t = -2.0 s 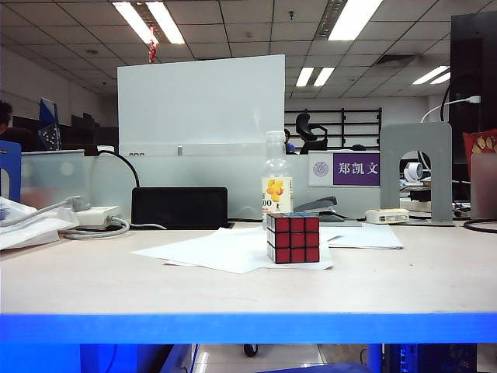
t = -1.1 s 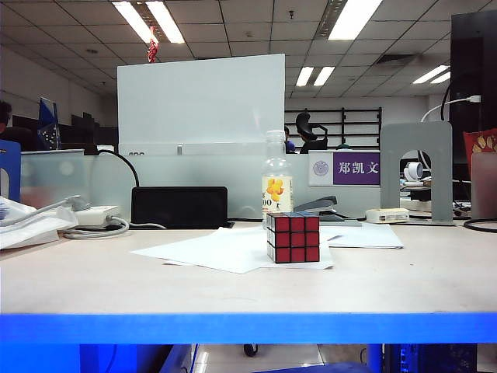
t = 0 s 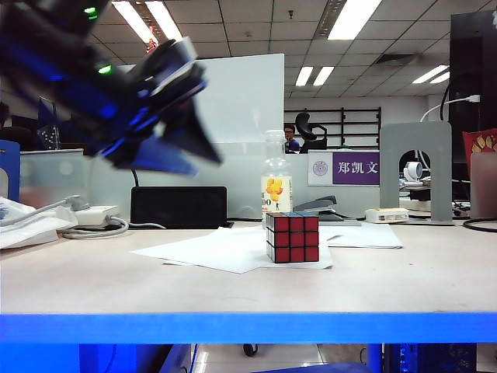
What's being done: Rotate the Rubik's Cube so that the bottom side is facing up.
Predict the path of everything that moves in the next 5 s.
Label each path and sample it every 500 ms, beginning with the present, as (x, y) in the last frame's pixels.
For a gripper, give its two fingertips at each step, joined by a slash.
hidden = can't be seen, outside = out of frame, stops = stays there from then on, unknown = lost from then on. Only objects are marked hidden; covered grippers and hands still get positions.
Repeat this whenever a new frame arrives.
Rubik's Cube: (293, 238) (293, 238) (293, 238) (293, 238) (294, 237) (295, 236) (300, 234) (309, 233) (317, 233) (325, 229) (334, 220)
robot's left gripper: (202, 168)/(229, 156) (246, 144)/(278, 125) (248, 162)/(270, 146) (266, 189)/(285, 182) (268, 214)/(286, 215) (275, 230)/(292, 233) (288, 219)/(305, 224) (308, 229)/(325, 228) (311, 234)/(328, 226) (316, 235)/(333, 221) (326, 227)/(341, 200)
robot's right gripper: (488, 3)/(490, 7) outside outside outside outside outside outside outside outside outside outside

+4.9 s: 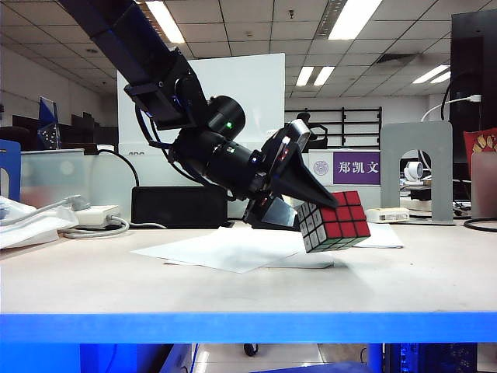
Rubik's Cube: (333, 221) (337, 218) (328, 230) (316, 217) (321, 215) (354, 190) (345, 201) (318, 227) (305, 240) (318, 245) (318, 245)
robot's left gripper: (325, 228)/(340, 205) (326, 231)/(343, 193) (314, 247)/(337, 204) (304, 227)/(326, 184) (306, 224)/(327, 178) (342, 202)/(359, 155) (332, 218)/(351, 176) (286, 256)/(318, 218) (272, 273)/(318, 221) (279, 212)/(300, 161) (235, 230)/(282, 196)
robot's right gripper: outside (495, 40)/outside (494, 37)/(495, 40) (494, 29)/(495, 32) (492, 22)/(494, 25) (495, 6)/outside (495, 5)/outside outside outside outside outside

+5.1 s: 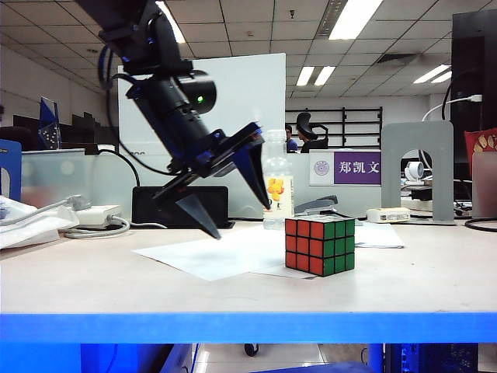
Rubik's Cube: (318, 245) (318, 245) (319, 245) (324, 239) (338, 214) (348, 185) (346, 193) (340, 222) (334, 225) (340, 226) (366, 239)
robot's left gripper: (225, 239)/(274, 208) (252, 205)/(296, 191) (306, 198)/(355, 184) (302, 241)/(352, 233) (326, 219)/(357, 193) (337, 210)/(350, 166) (340, 225)/(352, 180) (335, 243)/(350, 199) (323, 246)/(340, 204) (314, 242)/(339, 185) (293, 263)/(329, 204)

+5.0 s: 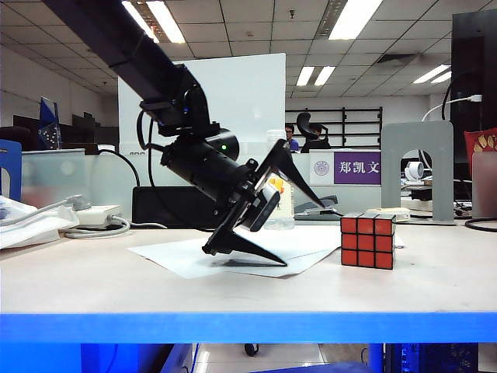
Rubik's Cube: (367, 240) (367, 240) (367, 240) (367, 240) (367, 240) (368, 240) (371, 240) (385, 237) (350, 222) (320, 216) (311, 225)
robot's left gripper: (292, 264)/(330, 205) (311, 218)/(354, 173) (310, 227)/(368, 210) (331, 202)/(393, 190) (346, 198)/(411, 188) (345, 227)/(412, 220) (347, 240)/(415, 236) (368, 236)/(413, 227) (338, 224)/(372, 195) (295, 223)/(325, 191) (294, 236)/(325, 202)
robot's right gripper: outside outside (495, 3)/outside (495, 3)/outside outside/(492, 1) outside outside outside stops

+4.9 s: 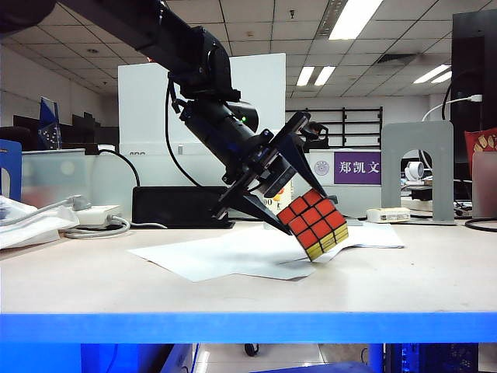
Rubik's Cube: (313, 224) (306, 227) (298, 229) (315, 204) (343, 194) (354, 201) (354, 214) (354, 223) (348, 225) (354, 238) (356, 239)
robot's left gripper: (295, 234)/(325, 201) (280, 242)/(313, 209) (277, 242)/(309, 209) (302, 216)/(323, 176) (333, 215)/(345, 171) (341, 216)/(353, 172) (344, 230)/(357, 185) (343, 239)/(358, 195) (333, 239)/(349, 196) (322, 258)/(348, 200) (306, 255)/(338, 203)

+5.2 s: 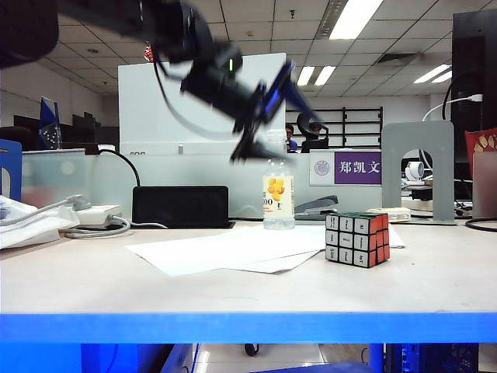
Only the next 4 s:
robot's left gripper: (303, 168)/(329, 126) (279, 14)/(281, 12) outside outside stops

